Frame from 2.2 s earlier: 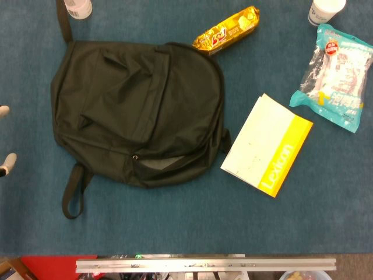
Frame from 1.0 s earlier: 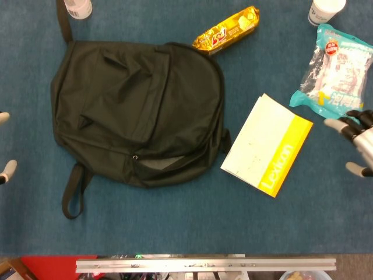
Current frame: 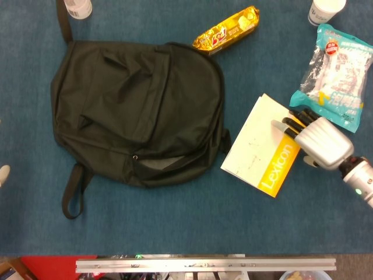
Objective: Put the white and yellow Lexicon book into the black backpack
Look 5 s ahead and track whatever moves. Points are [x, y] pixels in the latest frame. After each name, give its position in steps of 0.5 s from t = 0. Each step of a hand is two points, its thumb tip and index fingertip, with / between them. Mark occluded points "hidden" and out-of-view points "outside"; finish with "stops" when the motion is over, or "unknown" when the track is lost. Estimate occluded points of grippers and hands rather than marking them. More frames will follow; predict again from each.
white and yellow Lexicon book: [268, 145] [263, 144] [245, 142] [229, 143] [229, 139] [236, 129] [263, 97] [303, 65] [327, 53] [332, 53] [335, 55]
left robot hand: [6, 167]/[0, 121] [6, 167]/[0, 121] [5, 167]/[0, 121] [4, 169]/[0, 123] [4, 169]/[0, 122] [4, 168]/[0, 121] [19, 159]/[17, 112] [58, 153]/[75, 110] [111, 161]/[138, 124] [145, 161]/[175, 125] [169, 161]/[201, 121]
right robot hand: [305, 158]/[273, 123] [294, 149]/[266, 117] [277, 141]/[251, 113] [258, 140]/[235, 121] [256, 133]/[244, 123] [265, 121]/[261, 116] [303, 99]/[297, 89] [351, 72]/[344, 62] [372, 66]/[370, 55] [372, 66]/[372, 56] outside

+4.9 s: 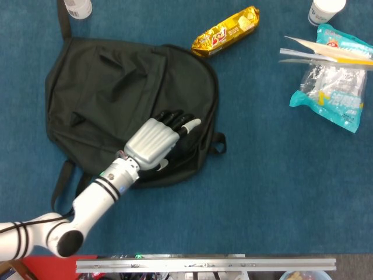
white and yellow Lexicon book: [334, 55] [339, 54] [341, 54] [340, 58] [323, 70] [289, 86] [236, 97] [207, 100] [190, 105] [179, 107] [167, 105]
left robot hand: [166, 162]/[199, 121] [179, 160]/[210, 119] [188, 143]/[211, 97] [182, 118]/[189, 100] [164, 103]/[168, 91] [160, 96]/[163, 86] [159, 95]/[162, 85] [158, 93]/[161, 82] [159, 91]/[161, 80] [159, 90]/[162, 79] [159, 88]/[162, 77]
right robot hand: outside outside outside outside [372, 79]/[367, 68] [336, 88]/[328, 77] [273, 95]/[263, 85] [232, 100]/[223, 91] [209, 107]/[200, 98] [195, 108]/[186, 100] [182, 105]/[172, 97]

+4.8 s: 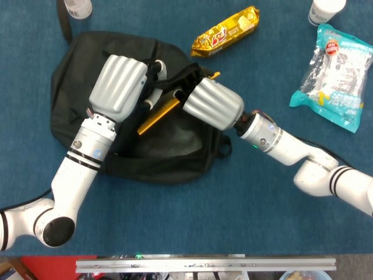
white and yellow Lexicon book: [170, 102] [163, 108] [159, 105] [155, 100] [154, 103] [159, 110] [164, 115] [167, 117] [158, 115] [155, 117] [156, 119]
left robot hand: [160, 90]/[163, 79] [158, 86]/[160, 73] [158, 85]/[160, 71] [155, 84]/[157, 70] [153, 84]/[154, 71] [151, 86]/[153, 73] [149, 87]/[151, 74] stops
right robot hand: [185, 101]/[175, 93] [176, 110]/[166, 103] [170, 107]/[160, 100] [163, 104]/[153, 96] [164, 107]/[154, 100] [171, 110]/[155, 94] [184, 115]/[160, 91] [197, 118]/[175, 95] [190, 113]/[174, 93] [188, 117]/[168, 97] [203, 121]/[167, 84]

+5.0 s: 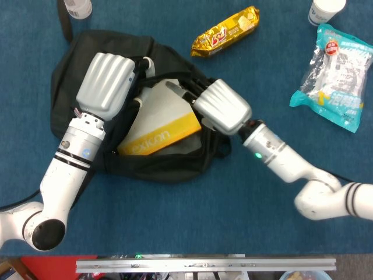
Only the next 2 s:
left robot hand: [148, 89]/[151, 77] [158, 107]/[165, 89] [168, 140]/[190, 89] [145, 126]/[162, 68] [85, 124]/[90, 69]
right robot hand: [203, 121]/[167, 84] [254, 107]/[221, 64] [308, 88]/[284, 36] [345, 84]/[330, 29] outside

